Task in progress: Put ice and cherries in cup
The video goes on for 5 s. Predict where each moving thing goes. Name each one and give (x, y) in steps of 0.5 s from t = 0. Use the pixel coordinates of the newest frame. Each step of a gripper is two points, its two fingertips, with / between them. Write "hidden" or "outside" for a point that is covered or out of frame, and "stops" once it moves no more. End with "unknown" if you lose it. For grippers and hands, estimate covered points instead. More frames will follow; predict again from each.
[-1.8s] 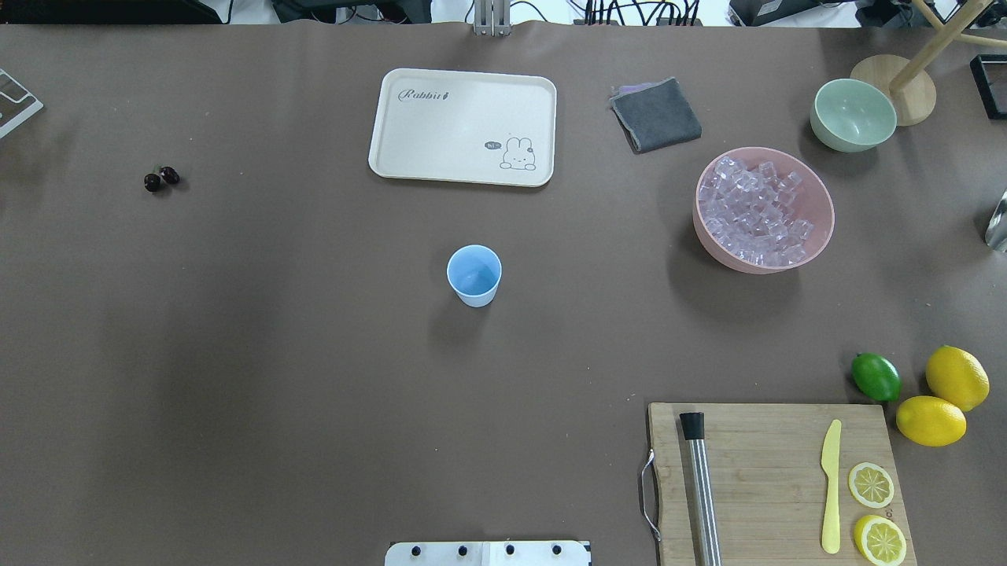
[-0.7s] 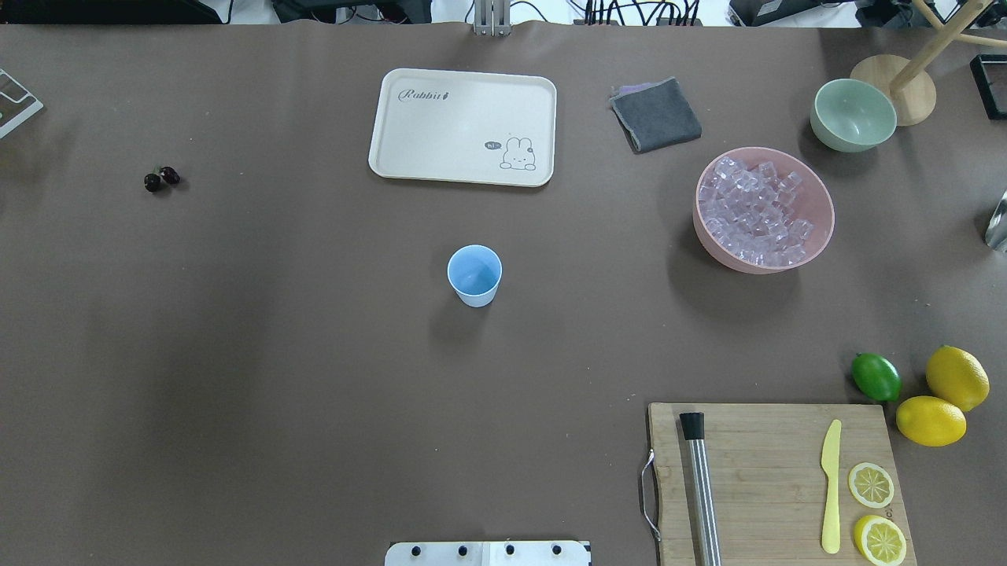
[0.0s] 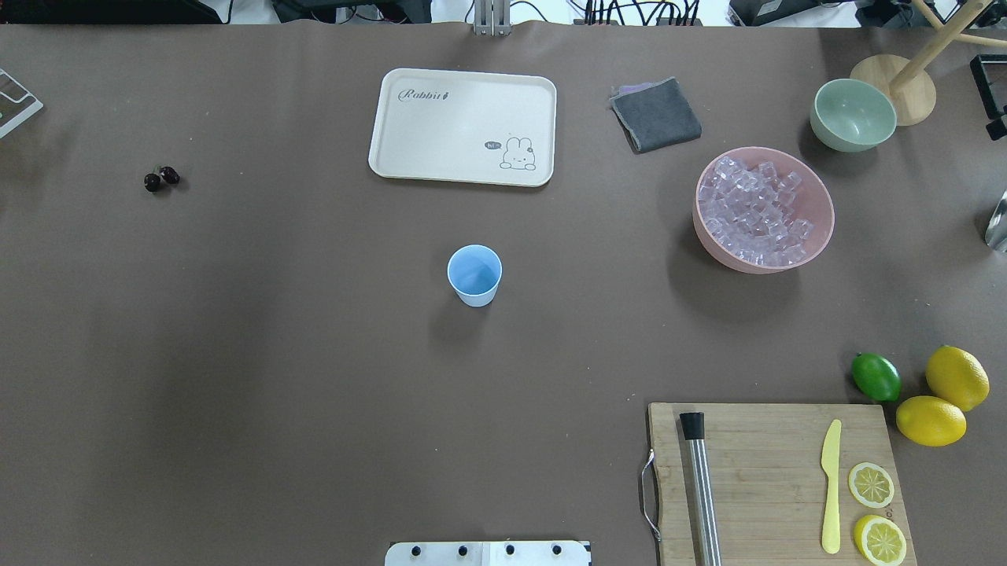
clear ice cube: (740, 186) (740, 186) (740, 186) (740, 186) (740, 186) (740, 186) (740, 186) (739, 186) (738, 188) (737, 182) (709, 151)
right gripper: (993, 138)/(988, 127) (834, 126)/(831, 112) (736, 161)/(733, 147) (718, 192)/(714, 176) (725, 189)/(721, 173) (732, 188)/(727, 173) (732, 189)/(728, 175) (732, 191)/(729, 177) (734, 191)/(731, 179) (733, 184)/(732, 173) (704, 152)/(710, 143)

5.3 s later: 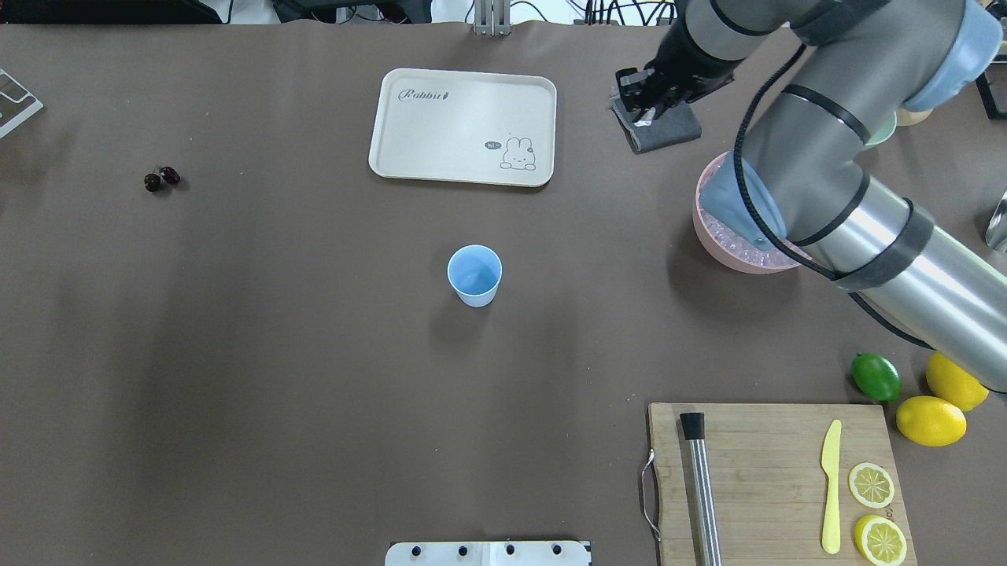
clear ice cube: (644, 118) (515, 166) hidden hidden hidden (467, 285) stops
right gripper: (636, 119)/(650, 112) (505, 167)/(524, 165) (465, 219)/(484, 219) (458, 237)/(480, 237) (456, 247)/(482, 247) (453, 258)/(484, 258) (560, 188)/(579, 182) (687, 139)/(690, 125) (716, 152)/(713, 136) (719, 174)/(714, 158) (716, 194)/(711, 178)

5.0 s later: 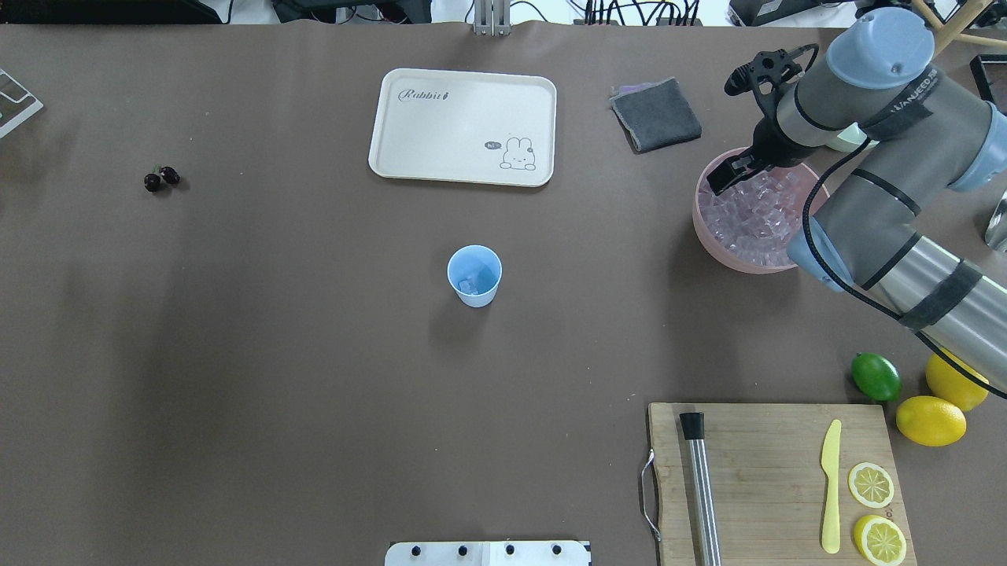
right gripper: (716, 195)/(711, 179) (713, 212)/(708, 198) (711, 215)/(707, 201) (717, 204)/(713, 190) (717, 196)/(713, 180) (713, 191)/(714, 176) (711, 188)/(716, 172) (716, 185)/(724, 169) (718, 184)/(733, 167) (720, 183)/(739, 166) (724, 178)/(741, 165)

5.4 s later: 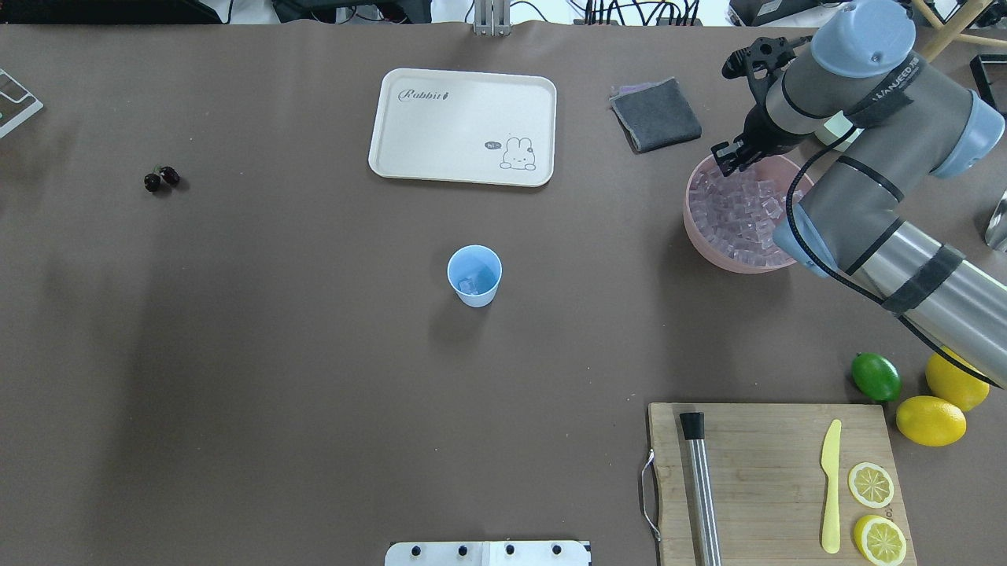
clear ice cube: (736, 171) (675, 153) (601, 157) (506, 199) (461, 228) (472, 243) (477, 252) (477, 275) stops
right gripper: (727, 174)/(743, 164) (665, 156)/(682, 146) (591, 160)/(609, 152) (497, 201)/(515, 196) (452, 230)/(471, 227) (462, 243)/(481, 241) (467, 252)/(486, 250) (458, 271)/(488, 271) (456, 259)/(487, 258) (525, 201)/(548, 190) (648, 188)/(660, 172)

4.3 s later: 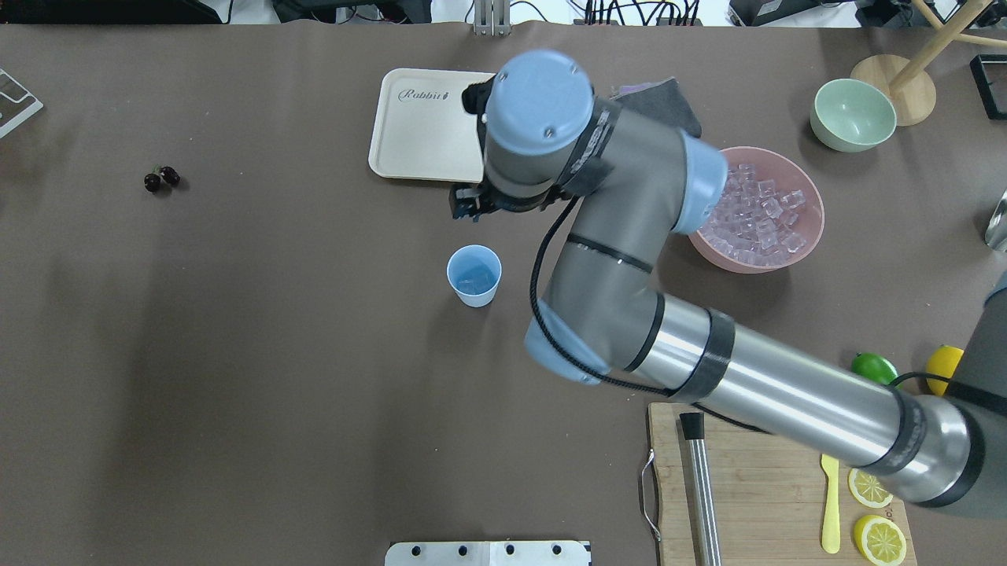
right gripper: (477, 219)/(505, 211) (622, 178)/(636, 162) (703, 211)/(710, 194) (732, 231)/(733, 214) (740, 235)/(740, 217) (744, 237)/(745, 220) (754, 239)/(758, 223) (755, 240)/(764, 226) (754, 240)/(768, 226) stops

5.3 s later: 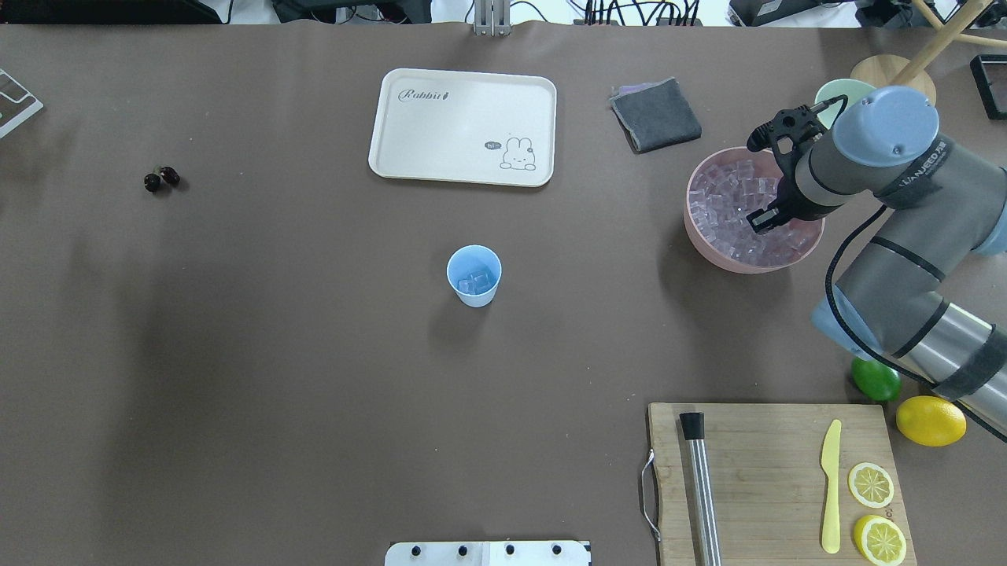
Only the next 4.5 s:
clear ice cube: (766, 236) (766, 235) (763, 228) (729, 200) (675, 179) (545, 192) (475, 236) (471, 262) (471, 269) (472, 280)
right gripper: (758, 236)/(773, 228) (758, 233)/(773, 227) (754, 227)/(769, 221) (720, 201)/(736, 193) (665, 182)/(683, 173) (534, 192)/(554, 186) (464, 235)/(486, 232) (460, 261)/(482, 259) (457, 262)/(483, 260) (453, 241)/(486, 236)

